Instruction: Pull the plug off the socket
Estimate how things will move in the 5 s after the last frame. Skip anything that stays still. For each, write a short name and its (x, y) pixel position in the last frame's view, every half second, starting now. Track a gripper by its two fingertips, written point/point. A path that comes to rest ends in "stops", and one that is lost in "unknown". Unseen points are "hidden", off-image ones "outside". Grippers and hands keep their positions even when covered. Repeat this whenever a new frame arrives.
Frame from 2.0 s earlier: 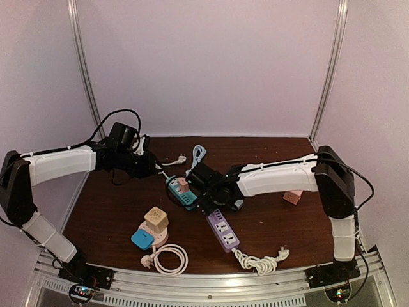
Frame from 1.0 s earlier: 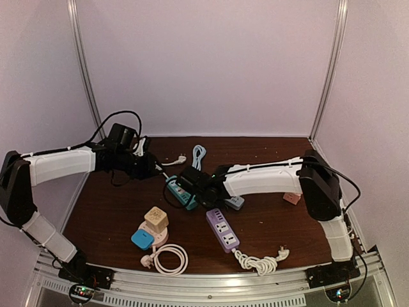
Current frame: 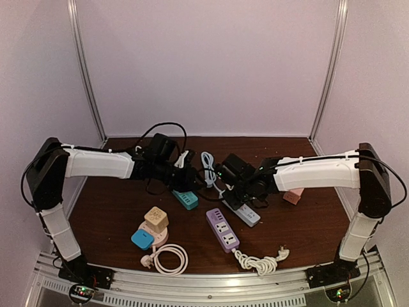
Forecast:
flat pink plug: hidden hidden hidden (235, 200) hidden hidden hidden (236, 196) (236, 196) (233, 189) (238, 176)
robot's left gripper: (201, 187)/(206, 185) (224, 189)/(227, 187) (226, 194)/(227, 193) (225, 197)/(226, 197) (227, 194)/(228, 194) stops
robot's right gripper: (232, 196)/(236, 193) (235, 195)/(238, 193) (233, 194)/(237, 192) (233, 196)/(238, 193) (233, 198)/(237, 196) (233, 198)/(237, 196) (234, 196)/(237, 194) (234, 194)/(237, 192) (234, 194)/(237, 192) (233, 189)/(236, 187) (236, 175)/(240, 173)

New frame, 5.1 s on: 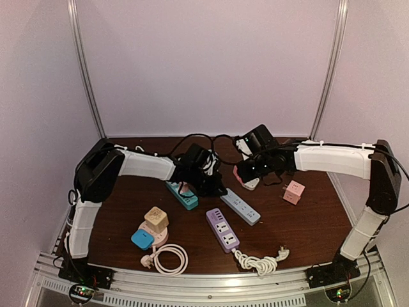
flat pink plug: (239, 173) (244, 161) (249, 157) (254, 161) (256, 166) (256, 166) (256, 166) (256, 166) hidden hidden hidden
robot's left gripper: (226, 194)/(227, 194) (222, 174)/(225, 173) (195, 182)/(200, 182) (191, 183)/(195, 183) (189, 183)/(194, 183) (176, 177)/(180, 176) (154, 184)/(158, 183) (141, 185)/(147, 184) (141, 185)/(147, 184) (143, 188)/(149, 187) (158, 190)/(162, 188)
robot's right gripper: (239, 173)/(242, 172) (244, 153)/(248, 153) (249, 156)/(252, 157) (254, 155)/(258, 158) (260, 161)/(266, 165) (249, 155)/(264, 157) (209, 157)/(227, 154) (179, 176)/(195, 168) (180, 183)/(190, 177) (180, 183)/(187, 179) (185, 185)/(190, 181)

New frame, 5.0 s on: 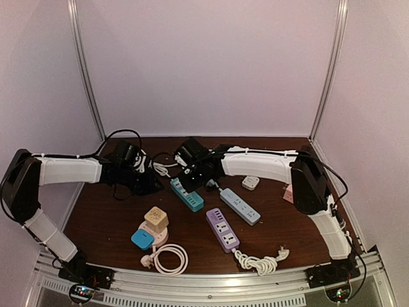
teal power strip: (187, 194) (197, 201) stops
small peach charger plug: (188, 185) (199, 192) (198, 194) (198, 194) hidden (204, 180) (227, 178) (250, 188) (255, 197) (259, 199) (262, 201)
robot's left gripper: (159, 190)/(163, 188) (174, 195)/(178, 193) (188, 191)/(190, 189) (191, 193)/(193, 191) (191, 194)/(193, 193) (192, 192)/(194, 191) (191, 180)/(193, 179) (185, 175)/(187, 174) (181, 179)/(183, 178) (178, 183)/(181, 182) (174, 185)/(178, 184)
robot's right gripper: (186, 185)/(191, 182) (196, 192)/(202, 189) (194, 194)/(200, 191) (194, 194)/(200, 191) (193, 189)/(200, 186) (199, 178)/(205, 175) (227, 174)/(234, 172) (251, 184)/(257, 185) (255, 193)/(260, 195) (258, 193)/(264, 195) (260, 193)/(270, 195)

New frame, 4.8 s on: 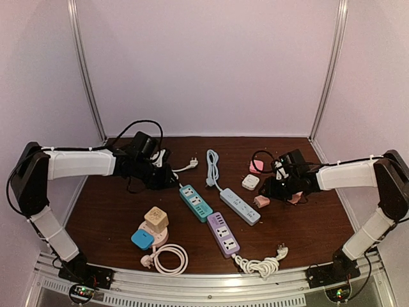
beige cube adapter: (156, 219) (156, 219) (156, 219) (156, 219) (158, 214) (161, 205) (164, 199) (166, 197) (166, 196) stops
round pink socket: (153, 234) (153, 234) (153, 234) (153, 234) (155, 229) (158, 220) (162, 214) (166, 213) (166, 212) stops
blue square plug: (142, 239) (142, 239) (142, 239) (142, 239) (145, 234) (149, 226) (155, 221) (159, 220) stops
robot's left gripper: (176, 185)/(179, 184) (167, 186)/(174, 185) (152, 201)/(168, 204) (147, 215)/(164, 223) (152, 210)/(165, 217) (152, 199)/(166, 205) (157, 197)/(171, 200) (160, 196)/(175, 198) (160, 195)/(175, 197) (159, 193)/(174, 195) (158, 192)/(172, 195)
robot's right gripper: (259, 192)/(268, 194) (258, 191)/(273, 194) (249, 187)/(270, 189) (241, 183)/(262, 184) (231, 183)/(253, 183) (218, 185)/(235, 183) (191, 201)/(194, 201) (178, 204)/(179, 205) (176, 209)/(176, 209) stops

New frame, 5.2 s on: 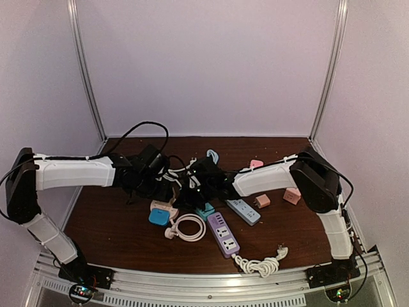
robot's left gripper: (158, 192)/(173, 195) (156, 193)/(170, 195) (155, 193)/(170, 196) (154, 193)/(169, 197) (155, 193)/(170, 198) (156, 193)/(171, 199) (156, 193)/(170, 198) (158, 194)/(172, 196) (151, 194)/(164, 192) stops
robot's right gripper: (175, 206)/(175, 206) (173, 205)/(173, 205) (172, 204)/(172, 204) (172, 204)/(172, 204) (171, 205)/(171, 205) (172, 205)/(172, 205) (173, 205)/(173, 205) (177, 196)/(184, 198) (175, 198)/(186, 200) (169, 194)/(178, 195) (171, 198)/(180, 199)

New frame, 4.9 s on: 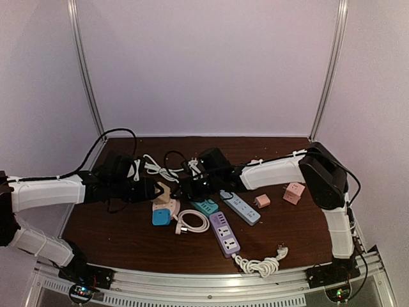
beige cube adapter: (160, 193) (161, 193) (161, 183) (152, 173) (137, 188) (134, 192) (138, 188) (139, 186) (137, 187) (128, 189) (126, 189)
robot's left gripper: (151, 193)/(163, 190) (151, 193)/(163, 190) (149, 191)/(161, 189) (142, 173)/(155, 171) (128, 187)/(142, 184) (126, 192)/(139, 188) (131, 190)/(141, 183) (134, 189)/(142, 181) (128, 194)/(141, 183) (119, 193)/(134, 184) (117, 192)/(131, 184)
robot's right gripper: (171, 196)/(181, 198) (172, 201)/(177, 202) (173, 201)/(178, 203) (173, 198)/(179, 201) (166, 202)/(171, 204) (167, 206)/(179, 209) (167, 203)/(183, 205) (165, 195)/(182, 197) (166, 196)/(183, 197) (166, 197)/(183, 198) (168, 199)/(185, 200)

